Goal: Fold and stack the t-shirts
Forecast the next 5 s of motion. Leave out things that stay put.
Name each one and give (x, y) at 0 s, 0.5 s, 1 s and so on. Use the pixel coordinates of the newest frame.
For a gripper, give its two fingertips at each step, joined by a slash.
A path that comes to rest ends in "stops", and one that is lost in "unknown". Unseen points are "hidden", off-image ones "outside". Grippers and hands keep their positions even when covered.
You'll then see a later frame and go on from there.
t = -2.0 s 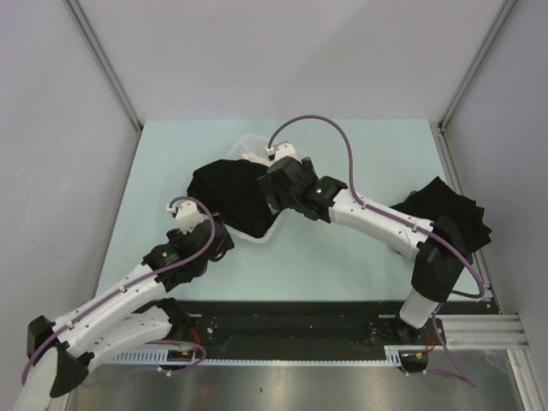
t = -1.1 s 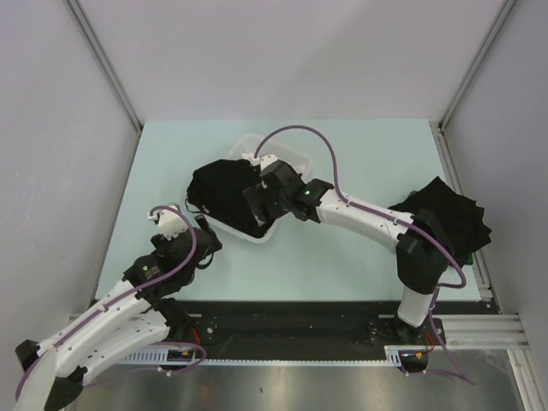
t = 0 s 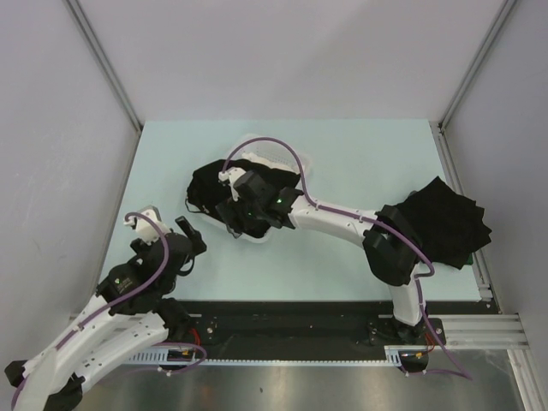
plain black t-shirt: (240, 193) (240, 193) (244, 187) (275, 163) (360, 197) (355, 230) (340, 238) (338, 239) (338, 239) (339, 239) (346, 239)
black printed t-shirt: (244, 195) (244, 195) (244, 195) (244, 195) (244, 195) (244, 195) (244, 195) (244, 195) (243, 194) (243, 194) (255, 204)
robot's left gripper: (169, 247)/(197, 232) (171, 248)/(199, 234) (180, 247)/(208, 234) (192, 238)/(220, 226) (204, 233)/(233, 224) (207, 230)/(236, 222) (206, 229)/(235, 221) (205, 231)/(233, 223) (198, 236)/(226, 228) (200, 237)/(228, 229) (195, 235)/(224, 227)
robot's right gripper: (230, 229)/(251, 213) (244, 213)/(248, 210) (248, 200)/(248, 200) (316, 123)/(316, 123) (388, 108)/(388, 108) (344, 164)/(344, 164) (321, 193)/(342, 191) (306, 187)/(324, 183) (301, 187)/(318, 183) (296, 164)/(313, 162) (299, 170)/(300, 170)

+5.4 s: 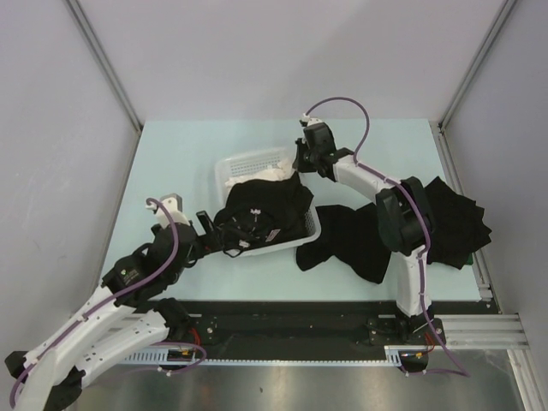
plain black t-shirt: (351, 239) (357, 236) (363, 234) stops
white plastic basket: (268, 201) (298, 182) (330, 164) (345, 157) (354, 149) (373, 143) (380, 143) (386, 140) (389, 140) (391, 140) (396, 141)
black printed t-shirt: (264, 212) (292, 192) (323, 171) (337, 163) (343, 154) (362, 147) (367, 147) (375, 145) (379, 145) (383, 145) (390, 147)
white t-shirt: (262, 179) (301, 164) (342, 149) (358, 143) (363, 136) (381, 131) (387, 131) (391, 128) (392, 128) (395, 127) (397, 127)
robot's left gripper: (192, 238)/(221, 230) (191, 239)/(220, 231) (195, 237)/(224, 229) (197, 236)/(226, 228) (194, 240)/(222, 233) (198, 240)/(226, 234) (205, 237)/(233, 232) (209, 236)/(237, 232) (214, 236)/(241, 232) (220, 234)/(248, 232) (222, 233)/(249, 231)
robot's right gripper: (298, 166)/(299, 166) (334, 151)/(336, 151) (385, 153)/(386, 154) (396, 146)/(398, 147) (401, 133)/(402, 134) (421, 127)/(423, 127) (425, 129)/(426, 130) (428, 121)/(429, 122) (427, 121)/(429, 122) (431, 117)/(433, 118) (434, 106)/(438, 109)

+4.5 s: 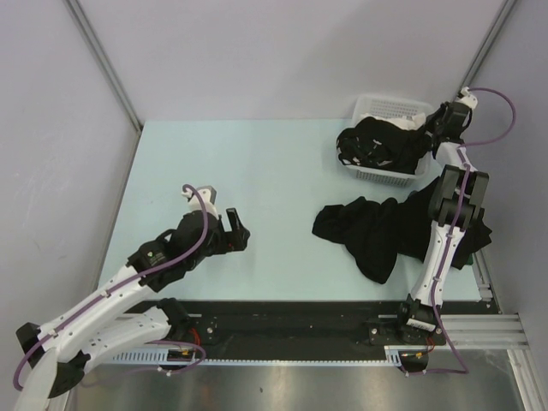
white plastic basket: (391, 140) (396, 141) (397, 141) (397, 141) (397, 141) (397, 141) (397, 141) (399, 141) (404, 140) (407, 140) (410, 139)
black printed t-shirt: (384, 145) (390, 147) (391, 147) (391, 147) (391, 147) (391, 147) (391, 147) (394, 147) (401, 146) (403, 146) (406, 146)
robot's left gripper: (220, 234)/(248, 232) (222, 233)/(250, 231) (229, 233)/(256, 232) (232, 230)/(258, 231) (234, 229)/(259, 232) (230, 229)/(255, 232) stops
robot's right gripper: (431, 117)/(433, 118) (434, 106)/(438, 109) (407, 102)/(426, 114) (364, 98)/(392, 101) (341, 147)/(369, 141) (339, 155)/(339, 155) (340, 168)/(340, 168) (346, 169)/(346, 169) (359, 168)/(359, 168) (363, 168)/(363, 168) (367, 166)/(367, 166)

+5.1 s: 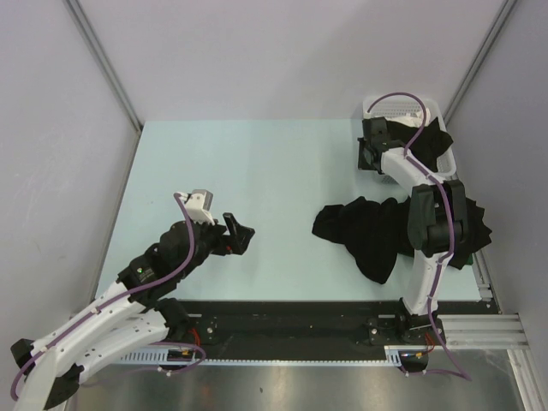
robot's left gripper: (227, 227)/(253, 229) (227, 227)/(253, 229) (247, 228)/(272, 231) (302, 221)/(326, 228) (318, 220)/(341, 227) (311, 220)/(335, 226) (308, 225)/(329, 230) (310, 228)/(329, 232) (310, 233)/(328, 237) (315, 234)/(330, 237) (322, 235)/(325, 236)
robot's right gripper: (367, 166)/(367, 166) (365, 164)/(370, 165) (332, 133)/(351, 132) (347, 116)/(386, 113) (357, 130)/(397, 125) (361, 137)/(400, 132) (363, 138)/(403, 134) (365, 138)/(405, 133) (364, 140)/(404, 135) (360, 143)/(400, 136) (359, 143)/(398, 136)

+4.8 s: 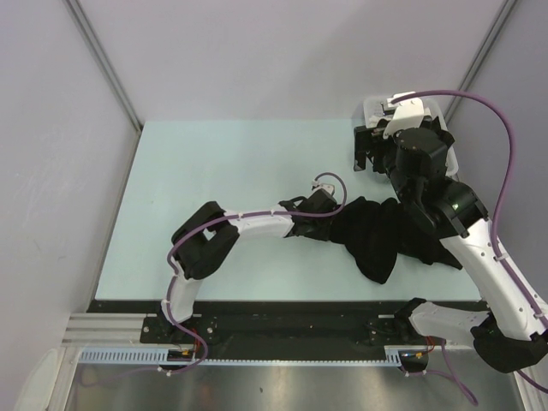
plain black t-shirt: (363, 234) (352, 228) (342, 222) (326, 219) (309, 220) (304, 221) (294, 197) (280, 177) (272, 179) (264, 182) (260, 185)
robot's left gripper: (318, 234)/(328, 236) (323, 234)/(323, 234) (299, 217)/(299, 217) (262, 191)/(262, 191) (249, 210)/(249, 210) (249, 221)/(249, 221) (254, 173)/(254, 173) (242, 71)/(242, 71) (205, 104)/(205, 104) (275, 120)/(275, 120) (274, 129)/(274, 129)
robot's right gripper: (358, 143)/(398, 136) (358, 143)/(398, 136) (357, 156)/(395, 149) (355, 159)/(391, 155) (326, 165)/(356, 161) (281, 147)/(308, 143) (313, 152)/(343, 149) (319, 158)/(350, 154) (316, 163)/(346, 159) (317, 174)/(347, 170) (316, 173)/(345, 169)

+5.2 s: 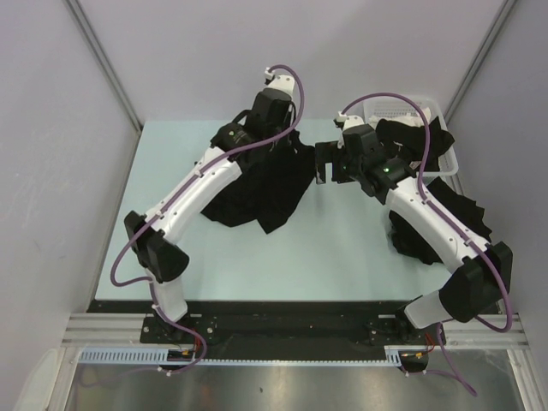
robot's left gripper: (281, 128)/(281, 128) (276, 135)/(292, 138) (218, 158)/(238, 157) (194, 185)/(213, 181) (189, 195)/(207, 192) (196, 197)/(214, 194) (198, 198)/(215, 195) (199, 198)/(216, 195) (202, 195)/(219, 193) (212, 196)/(228, 194) (232, 197)/(248, 196)
robot's right gripper: (316, 173)/(345, 169) (316, 182)/(345, 178) (288, 214)/(314, 206) (266, 233)/(290, 219) (261, 228)/(283, 212) (261, 232)/(282, 217) (262, 233)/(280, 220) (263, 229)/(273, 222) (273, 222)/(276, 220) (289, 218)/(289, 218) (323, 203)/(323, 203)

